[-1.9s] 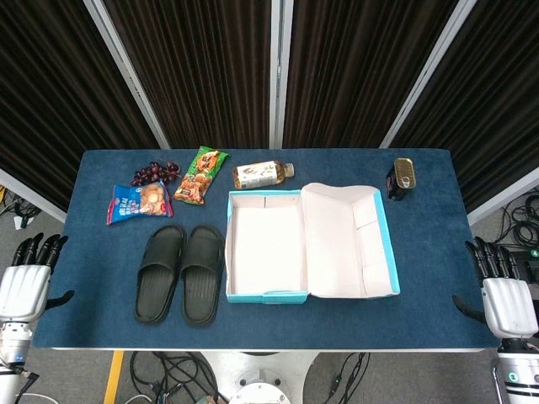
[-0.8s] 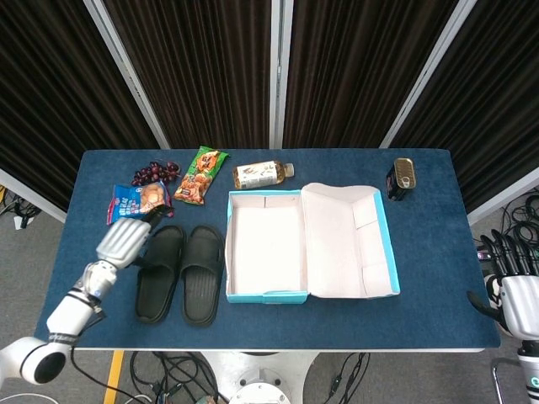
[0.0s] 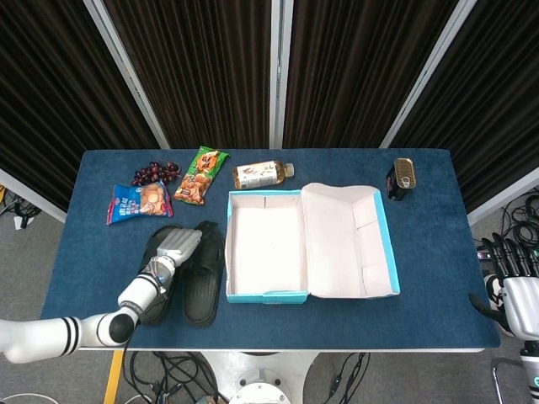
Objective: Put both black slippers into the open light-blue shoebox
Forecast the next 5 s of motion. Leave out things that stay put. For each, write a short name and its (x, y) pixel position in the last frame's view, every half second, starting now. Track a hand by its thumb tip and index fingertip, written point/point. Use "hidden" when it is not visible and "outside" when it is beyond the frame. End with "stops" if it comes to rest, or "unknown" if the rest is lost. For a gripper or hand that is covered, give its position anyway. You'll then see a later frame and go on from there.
black slipper: (202, 274) (202, 274) (202, 267) (194, 242) (243, 234) (275, 233) (279, 240) (281, 245) stops
left robot hand: (198, 267)/(217, 225) (194, 264)/(211, 231) (189, 257)/(197, 222) (177, 237)/(184, 195) (226, 228)/(236, 187) (260, 227)/(270, 186) (267, 235)/(275, 198) (269, 243)/(276, 201) (269, 248)/(277, 198) (243, 252)/(251, 197) (158, 255)/(171, 201)
right robot hand: (469, 295)/(483, 238) (469, 295)/(483, 239) (471, 295)/(485, 238) (472, 294)/(486, 238) (479, 292)/(493, 235) (479, 291)/(494, 234) (478, 292)/(493, 235) (476, 292)/(490, 234) (475, 291)/(489, 234) (476, 290)/(489, 234) (470, 288)/(482, 232)

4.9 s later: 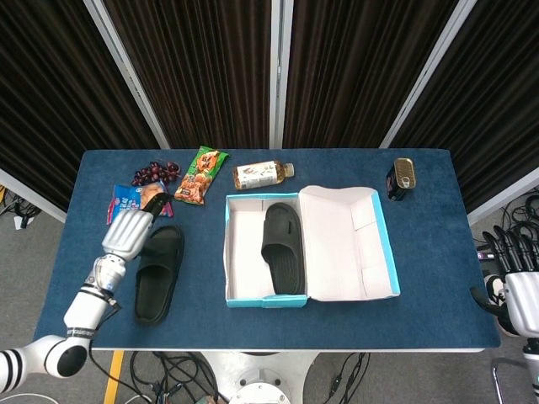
black slipper: (159, 274) (159, 274) (161, 272) (173, 254) (206, 233) (240, 236) (247, 243) (248, 250) stops
left robot hand: (159, 253)/(172, 196) (153, 262)/(170, 220) (151, 265)/(167, 232) (161, 247)/(168, 211) (191, 230)/(195, 190) (225, 234)/(232, 195) (233, 242)/(240, 206) (237, 250)/(244, 213) (241, 258)/(250, 213) (244, 258)/(250, 199) (252, 260)/(258, 206)

